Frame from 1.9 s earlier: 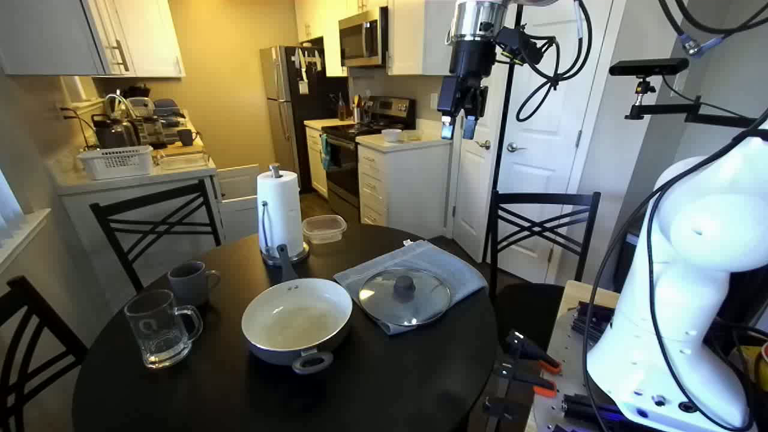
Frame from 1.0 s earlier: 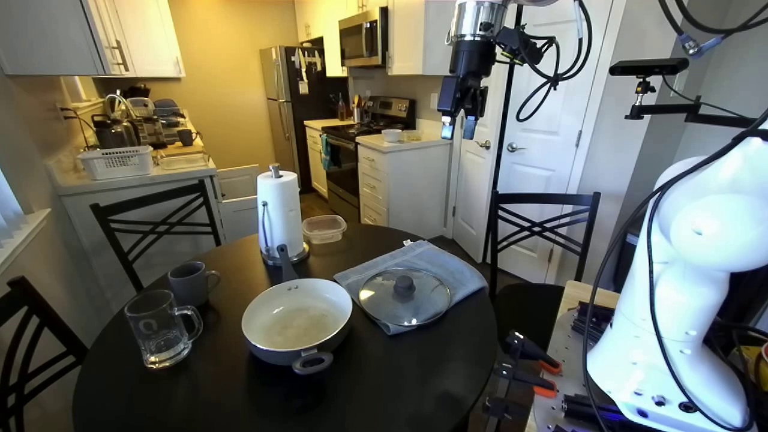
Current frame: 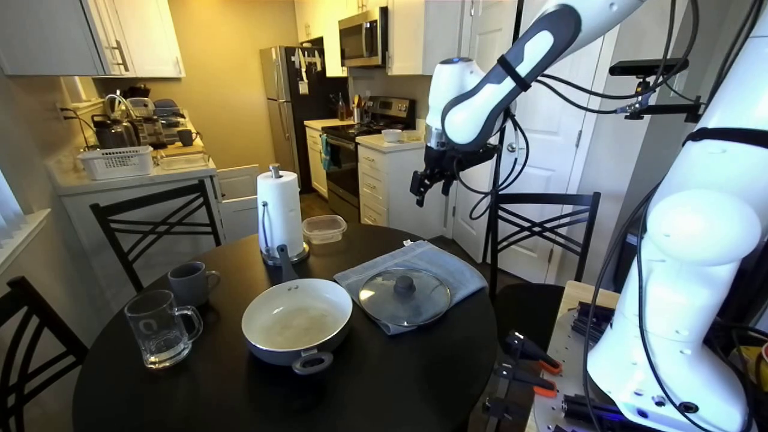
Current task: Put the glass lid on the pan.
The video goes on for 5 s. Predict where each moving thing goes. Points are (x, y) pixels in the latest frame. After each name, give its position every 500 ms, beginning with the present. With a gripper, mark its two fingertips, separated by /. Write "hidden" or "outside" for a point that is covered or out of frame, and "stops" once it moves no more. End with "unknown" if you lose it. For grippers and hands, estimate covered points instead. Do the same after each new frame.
gripper: (444, 195)/(420, 205) (443, 238)/(419, 249) (442, 242)/(418, 253) (442, 242)/(418, 253) (435, 244)/(411, 255) (406, 264)/(380, 272) (408, 271)/(380, 277) (419, 277)/(391, 282) (425, 278)/(397, 282) (421, 278)/(393, 282) (419, 285)/(392, 291)

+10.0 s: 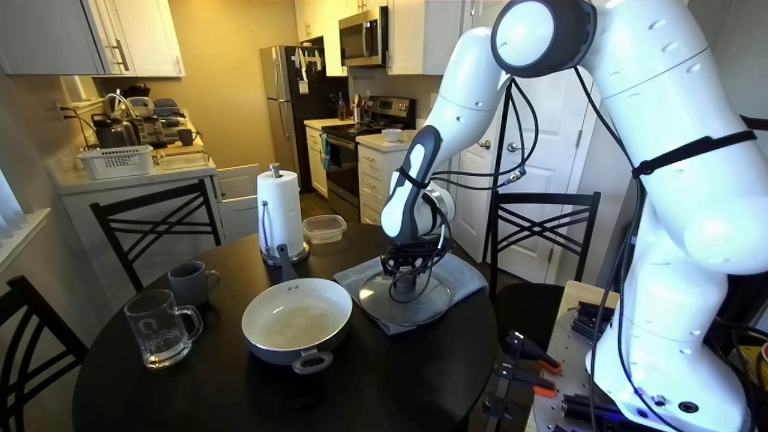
glass lid with gray knob: (404, 296) (408, 292) (412, 280) (403, 270) (380, 275) (358, 280) (336, 286) (315, 295) (299, 303) stops
gripper: (413, 284)/(396, 285) (416, 281)/(398, 283) (420, 267)/(402, 270) (411, 252)/(393, 258) (387, 247)/(369, 254) (364, 257)/(347, 265) (341, 267)/(324, 277) (319, 276)/(303, 289) (304, 282)/(288, 295) stops

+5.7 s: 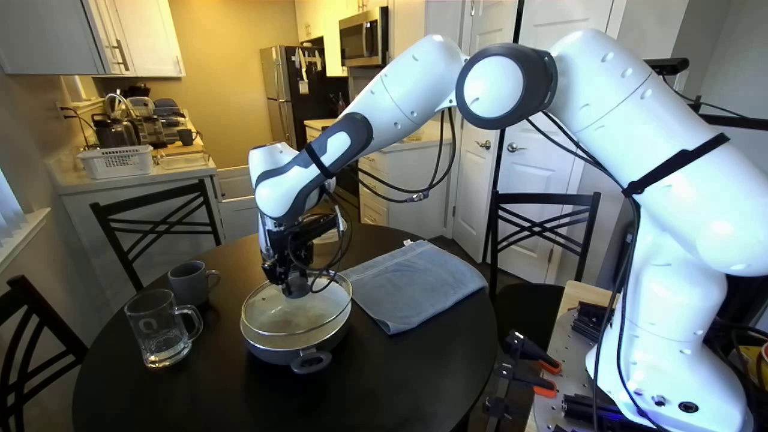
glass lid with gray knob: (296, 301) (297, 304) (298, 307) (299, 310) (299, 313) (299, 314) (295, 315) (291, 316) stops
gripper: (304, 281)/(289, 292) (303, 286)/(287, 298) (305, 286)/(290, 298) (307, 289)/(293, 301) (307, 292)/(293, 305) (306, 293)/(293, 306) (306, 293)/(293, 306) (298, 293)/(285, 307) stops

